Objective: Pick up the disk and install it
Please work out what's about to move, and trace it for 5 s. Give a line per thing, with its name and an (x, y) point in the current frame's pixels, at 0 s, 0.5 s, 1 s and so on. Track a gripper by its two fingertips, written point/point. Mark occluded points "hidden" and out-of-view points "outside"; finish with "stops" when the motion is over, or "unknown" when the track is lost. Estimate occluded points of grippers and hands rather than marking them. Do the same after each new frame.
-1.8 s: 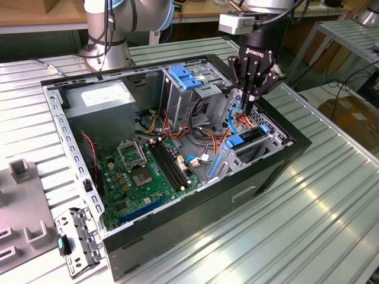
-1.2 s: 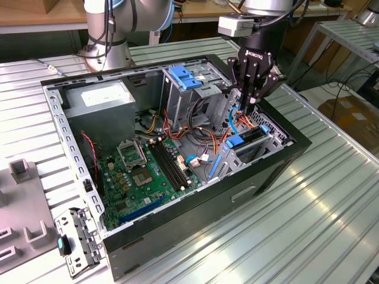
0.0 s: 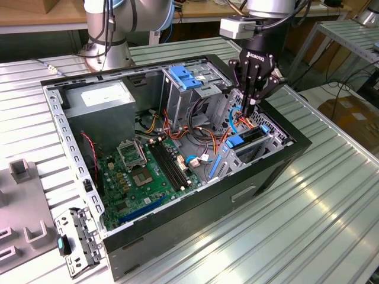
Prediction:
gripper: (248, 111)/(250, 112) (245, 114)/(247, 116) (244, 117)/(246, 119) (243, 118)/(245, 119) (243, 118)/(245, 119) (244, 118)/(245, 119) (243, 118)/(245, 119) (243, 118)/(245, 120) (246, 120)/(248, 121) (246, 120)/(248, 122) (248, 123)/(250, 125)

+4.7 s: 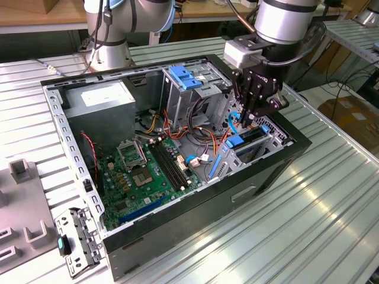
gripper: (246, 122)/(248, 123) (249, 123)/(251, 125) (250, 124)/(252, 126) (250, 125)/(252, 127) (251, 126)/(253, 128) (250, 126)/(252, 128) (250, 127)/(252, 129) stops

